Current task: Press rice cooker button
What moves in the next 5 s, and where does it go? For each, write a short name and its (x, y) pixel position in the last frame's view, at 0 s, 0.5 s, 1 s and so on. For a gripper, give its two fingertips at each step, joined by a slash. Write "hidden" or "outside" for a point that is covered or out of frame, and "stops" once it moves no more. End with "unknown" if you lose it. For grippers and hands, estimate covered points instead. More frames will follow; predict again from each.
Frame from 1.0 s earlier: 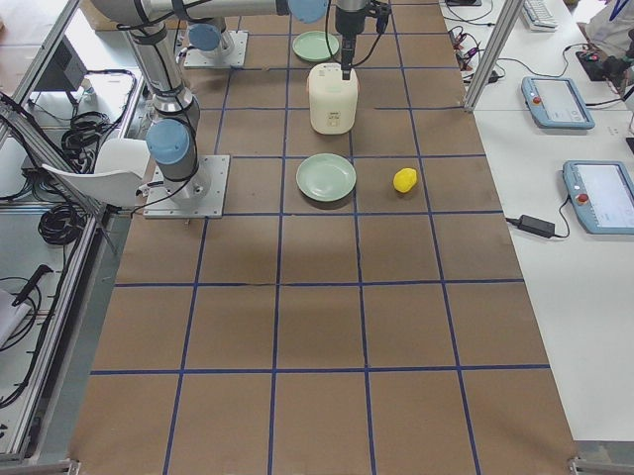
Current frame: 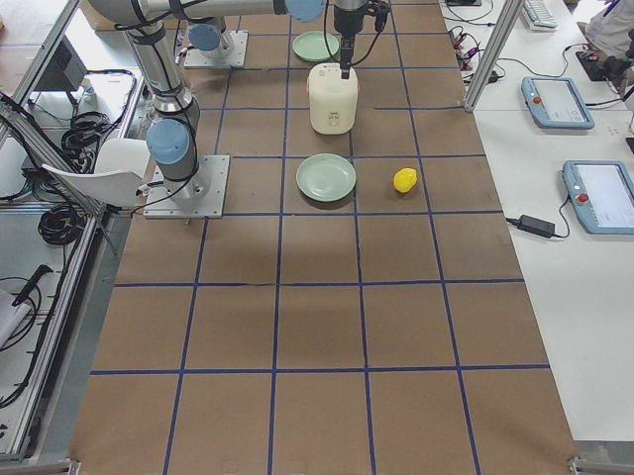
black robot gripper: (345, 78)/(345, 76) (344, 78)/(344, 76) (339, 74)/(339, 72) (334, 70)/(334, 68) (333, 71)/(333, 69) (336, 77)/(336, 75) (339, 83)/(339, 81) (338, 86)/(338, 84) stops

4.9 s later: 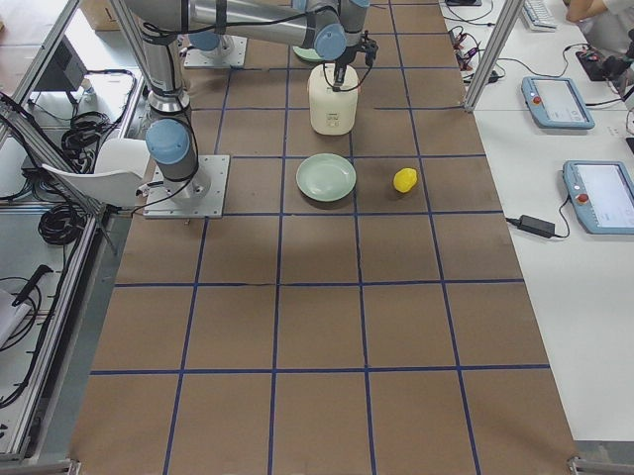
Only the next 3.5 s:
cream rice cooker lid: (333, 79) (333, 66) (334, 53) (334, 50) stops
black robot gripper: (336, 91)/(336, 89) (344, 77)/(344, 75) (350, 64)/(350, 62) (347, 70)/(347, 68) (345, 76)/(345, 74) stops

